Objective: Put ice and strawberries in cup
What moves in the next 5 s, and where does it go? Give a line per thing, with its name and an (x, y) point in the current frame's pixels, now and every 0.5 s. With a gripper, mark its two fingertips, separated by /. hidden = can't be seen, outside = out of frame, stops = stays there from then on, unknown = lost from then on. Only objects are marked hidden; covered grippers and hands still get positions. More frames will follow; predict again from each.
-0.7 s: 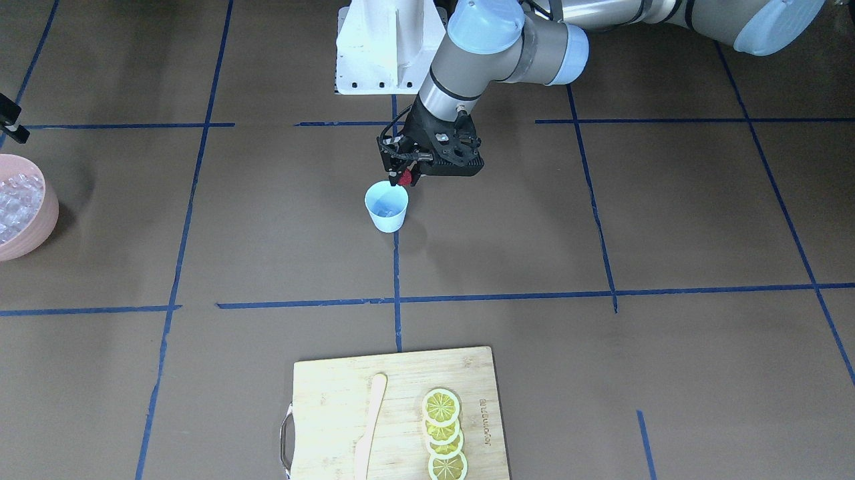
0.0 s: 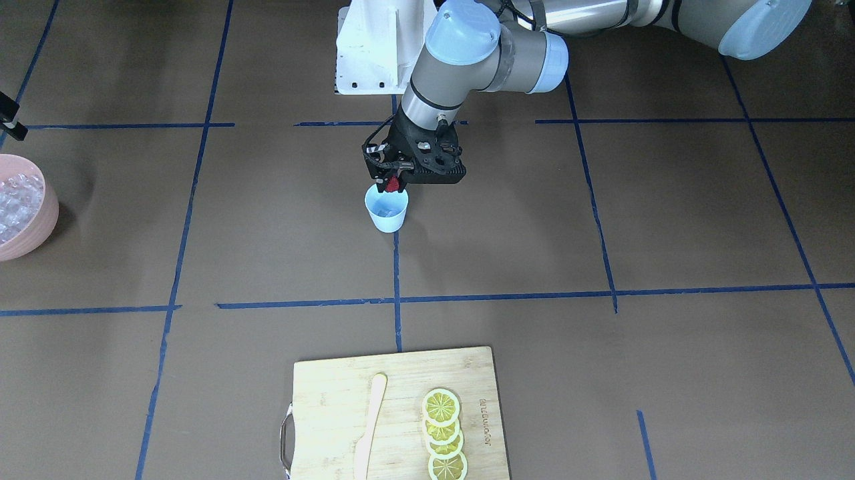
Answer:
red strawberry: (391, 185) (386, 196) (381, 207) stops
robot's left gripper: (394, 178)/(377, 178) (399, 179)/(372, 179) (405, 177)/(368, 175) (476, 170)/(441, 164) (654, 164)/(615, 153) outside/(836, 138) outside outside outside outside outside
robot's right gripper: (25, 136)/outside (25, 136)/outside (24, 136)/outside outside outside outside outside outside outside stops

